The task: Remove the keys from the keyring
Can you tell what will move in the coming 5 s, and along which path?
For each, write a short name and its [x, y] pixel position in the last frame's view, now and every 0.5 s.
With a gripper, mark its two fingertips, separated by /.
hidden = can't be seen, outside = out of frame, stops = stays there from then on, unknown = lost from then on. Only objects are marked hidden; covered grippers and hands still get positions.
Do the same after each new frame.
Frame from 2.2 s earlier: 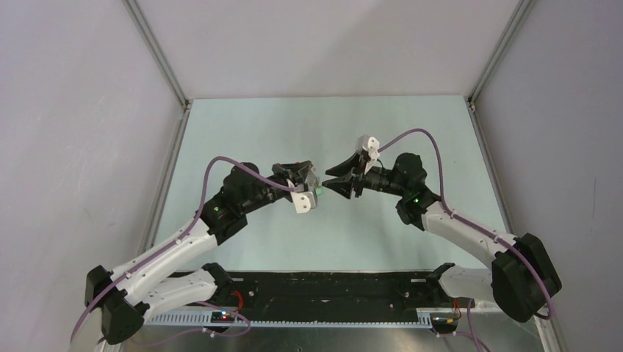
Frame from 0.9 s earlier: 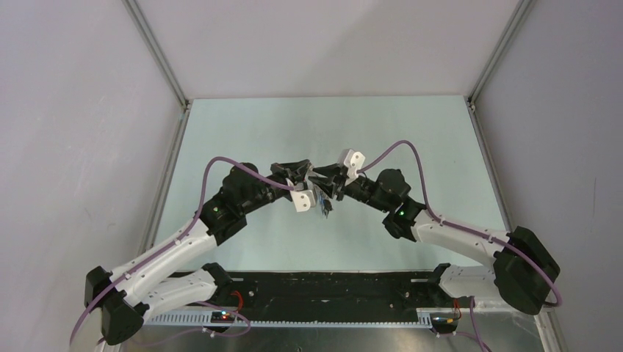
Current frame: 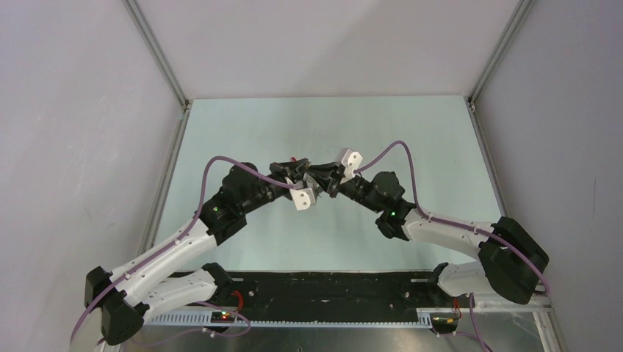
robot's right gripper: [306, 168]/[307, 166] [306, 171]/[306, 171] [305, 181]/[305, 181] [312, 182]/[314, 176] [318, 177]/[321, 170] [313, 178]/[314, 171] [312, 174]/[313, 169] [311, 170]/[311, 170] [310, 169]/[310, 169] [308, 177]/[310, 169] [319, 172]/[327, 158]

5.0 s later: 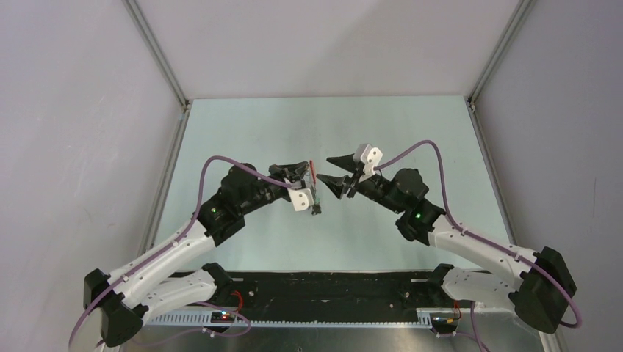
blue-tagged key: [315, 208] [314, 209] [315, 203] [317, 210] hidden hidden hidden [317, 204] [302, 216] [314, 205] [320, 200]
robot's right gripper: [317, 174]/[326, 159] [305, 182]/[318, 170] [306, 172]/[316, 163] [304, 174]/[308, 169] [304, 175]/[308, 169] [308, 175]/[310, 169] [303, 186]/[313, 165] [313, 179]/[325, 166] [306, 175]/[316, 168] [308, 170]/[308, 170] [309, 171]/[309, 171]

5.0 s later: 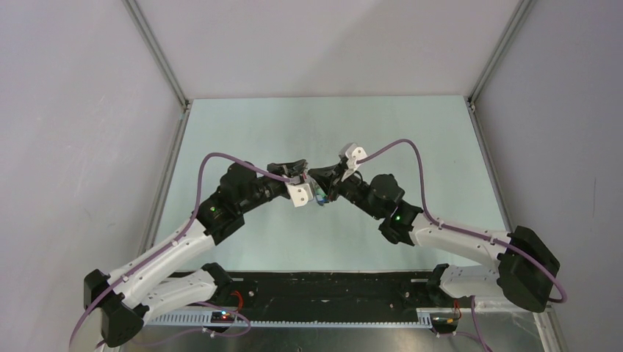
metal keyring plate with red handle: [310, 181] [306, 180] [309, 178] [307, 188] [313, 208] [323, 203] [332, 197] stops
yellow-tagged key: hidden hidden hidden hidden [311, 190] [318, 174] [310, 165] [268, 146] [245, 150] stops
blue-tagged key: [320, 200] [298, 209] hidden hidden [312, 228] [335, 223] stops
robot's left gripper: [307, 163]/[307, 163] [307, 163]/[307, 163] [310, 159]/[310, 159] [310, 176]/[310, 176] [320, 190]/[320, 190] [326, 171]/[326, 171] [320, 162]/[320, 162] [270, 143]/[271, 142] [242, 152]/[263, 142] [304, 164]/[328, 174] [311, 183]/[327, 191]
robot's right gripper: [309, 171]/[309, 171] [306, 168]/[306, 168] [309, 163]/[309, 163] [310, 175]/[310, 175] [318, 185]/[318, 185] [321, 178]/[323, 170] [342, 168]/[347, 160] [368, 164]/[376, 160] [369, 169]/[378, 165] [375, 175]/[385, 172] [385, 178]/[397, 175]

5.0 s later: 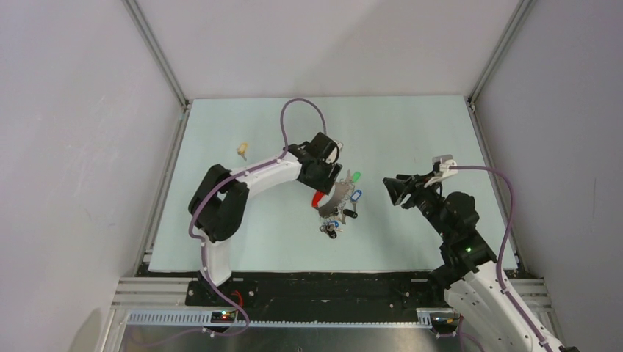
metal keyring plate with red handle: [332, 197] [331, 199] [326, 204] [325, 199] [323, 192] [319, 184] [331, 165] [342, 148] stops
blue-tagged key: [334, 225] [334, 225] [329, 228] [320, 228] [319, 223] [314, 218] [324, 201] [334, 185] stops
robot's left gripper: [311, 184]/[327, 192] [319, 195]/[323, 197] [309, 211]/[312, 212] [310, 197]/[314, 198] [310, 189]/[313, 190] [301, 178]/[305, 180] [288, 186]/[304, 199] [316, 185]/[325, 198] [330, 186]/[331, 187] [327, 177]/[332, 185] [329, 176]/[335, 185]
robot's right gripper: [385, 178]/[397, 175] [385, 178]/[397, 175] [380, 186]/[392, 184] [353, 202]/[368, 203] [332, 189]/[341, 190] [328, 179]/[328, 179] [350, 153]/[350, 153] [355, 146]/[355, 146] stops

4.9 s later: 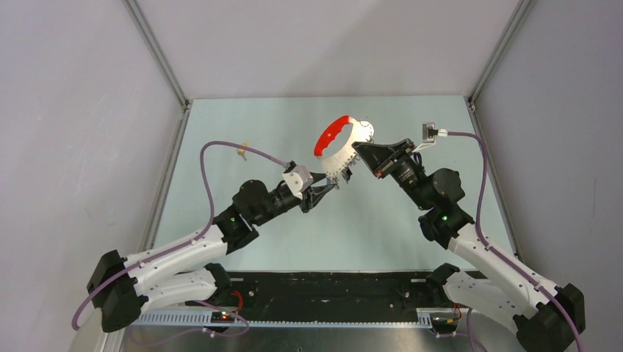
metal keyring plate with red handle: [343, 144] [343, 144] [343, 143] [343, 144] [344, 145] [343, 146] [337, 160] [319, 172] [304, 175] [327, 193] [314, 191]
blue-tagged key: [332, 182] [333, 184] [331, 183] [330, 182] [328, 182] [327, 182] [318, 183] [299, 172] [290, 158] [306, 167] [311, 173]
robot's left gripper: [328, 175]/[334, 184] [332, 180]/[338, 189] [333, 182]/[337, 187] [330, 181]/[331, 182] [323, 178]/[326, 182] [325, 182]/[325, 182] [310, 172]/[310, 172] [282, 155]/[282, 155] [289, 151]/[289, 151] [306, 167]/[306, 167] [314, 176]/[314, 176]
robot's right gripper: [355, 143]/[355, 143] [355, 142]/[355, 142] [356, 141]/[356, 141] [356, 141]/[356, 141] [356, 142]/[356, 142] [356, 143]/[356, 143] [355, 155]/[366, 153] [350, 182]/[363, 170] [331, 182]/[337, 168] [318, 176]/[321, 163] [314, 178]/[315, 169]

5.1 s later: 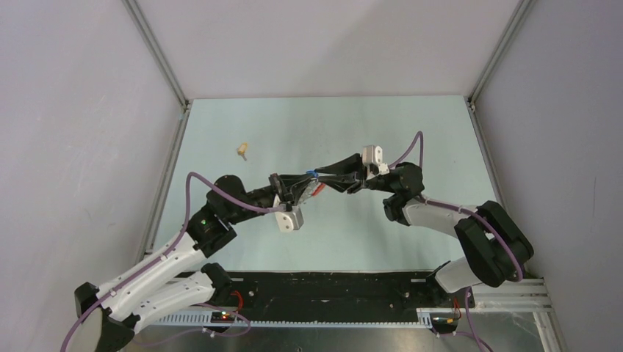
metal keyring plate with red handle: [311, 191] [318, 193] [327, 193] [326, 191] [322, 190] [316, 197] [316, 198] [322, 199] [317, 200] [318, 206] [315, 206]
robot's right gripper: [314, 176]/[314, 170] [313, 175]/[313, 175] [313, 180]/[313, 174] [315, 177]/[317, 167] [312, 180]/[313, 167] [311, 182]/[311, 170] [306, 184]/[306, 173] [308, 191]/[306, 180] [312, 185]/[311, 178] stops

